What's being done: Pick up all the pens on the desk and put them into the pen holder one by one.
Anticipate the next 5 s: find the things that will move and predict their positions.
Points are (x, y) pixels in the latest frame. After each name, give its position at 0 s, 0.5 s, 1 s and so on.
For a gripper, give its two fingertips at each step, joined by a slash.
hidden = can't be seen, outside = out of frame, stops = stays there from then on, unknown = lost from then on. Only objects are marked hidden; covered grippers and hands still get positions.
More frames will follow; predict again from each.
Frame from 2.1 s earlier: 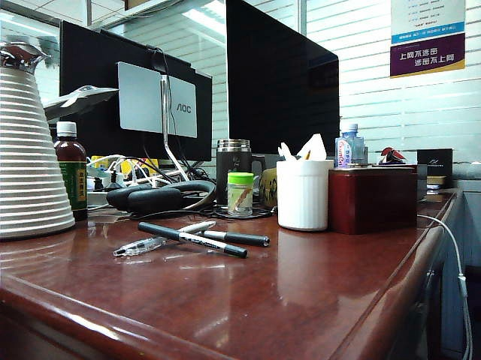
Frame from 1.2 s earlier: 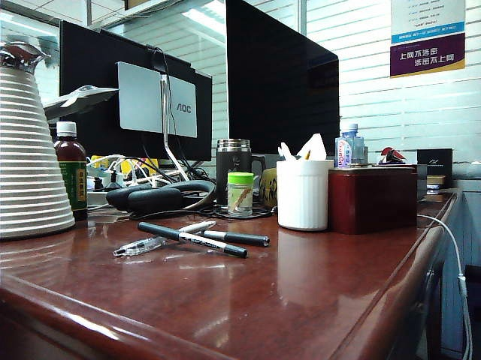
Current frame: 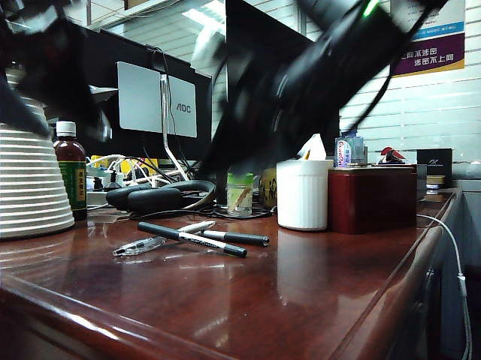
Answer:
black pen with white label: (192, 240) (192, 240) (192, 240) (204, 195) (224, 119) hidden (299, 95) (300, 142) (301, 162) (302, 183) (302, 183)
robot's left gripper: (49, 138)/(101, 133) (44, 148)/(97, 145) (32, 160)/(85, 160) (23, 170)/(76, 171) (49, 138)/(103, 135) (88, 84)/(141, 69) (114, 135)/(165, 122) (114, 143)/(165, 131) (114, 143)/(165, 131) (118, 154)/(169, 144) (147, 222)/(194, 222)
robot's right gripper: (195, 189)/(227, 186) (161, 238)/(194, 226) (163, 258)/(186, 249) (173, 254)/(176, 253) (185, 84)/(189, 85) (278, 3)/(282, 5) (289, 96)/(292, 97) (287, 134)/(291, 135) (278, 130)/(299, 136) (280, 62)/(299, 70) (291, 60)/(310, 67)

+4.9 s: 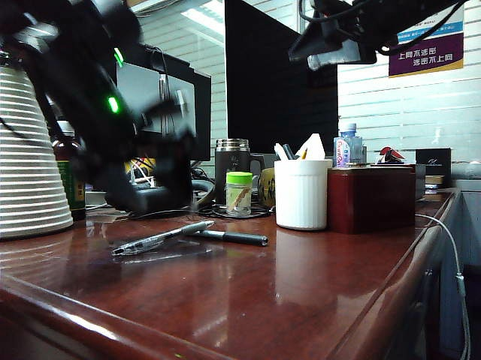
clear pen with white grip: (164, 238) (163, 238) (190, 150) (247, 56) (296, 98) (294, 137) (300, 153) (300, 153) hidden hidden (300, 153)
black and silver capped pen: (223, 236) (223, 236) (223, 236) (223, 236) (223, 236) (223, 236) (223, 236) (223, 236) (223, 236) (223, 236) (229, 220)
robot's left gripper: (148, 213)/(195, 213) (153, 239)/(195, 242) (208, 165)/(210, 164) (244, 52)/(246, 50) (295, 94)/(298, 91) (299, 137)/(301, 136) (296, 96)/(316, 80) (216, 133)/(252, 115) (102, 187)/(150, 193) (96, 163)/(141, 169) (88, 163)/(130, 173)
robot's right gripper: (290, 58)/(309, 64) (293, 70)/(312, 76) (318, 33)/(338, 39) outside outside (407, 23)/(430, 25) (407, 23)/(430, 25) (343, 38)/(361, 44) (223, 183)/(242, 185) (212, 248)/(235, 240) (215, 243)/(218, 242)

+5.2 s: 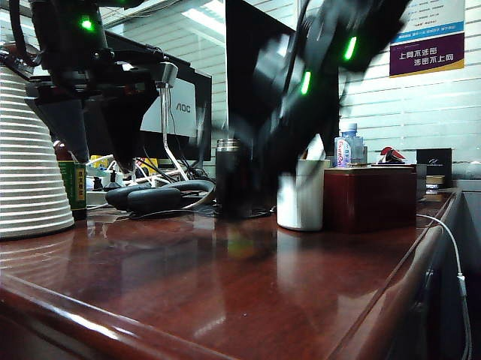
black and silver capped pen: (232, 214) (274, 51) (303, 87) (302, 128) (295, 148) (286, 156) stops
robot's left gripper: (88, 163)/(131, 172) (164, 135)/(208, 126) (209, 114)/(249, 94) (198, 156)/(239, 139) (199, 155)/(240, 138) (198, 153)/(239, 136) (137, 21)/(138, 20) outside outside outside outside
robot's right gripper: (216, 215)/(218, 215) (270, 18)/(273, 19) (299, 91)/(302, 92) (297, 127)/(300, 127) (289, 124)/(304, 127) (291, 79)/(306, 84) outside outside outside outside outside

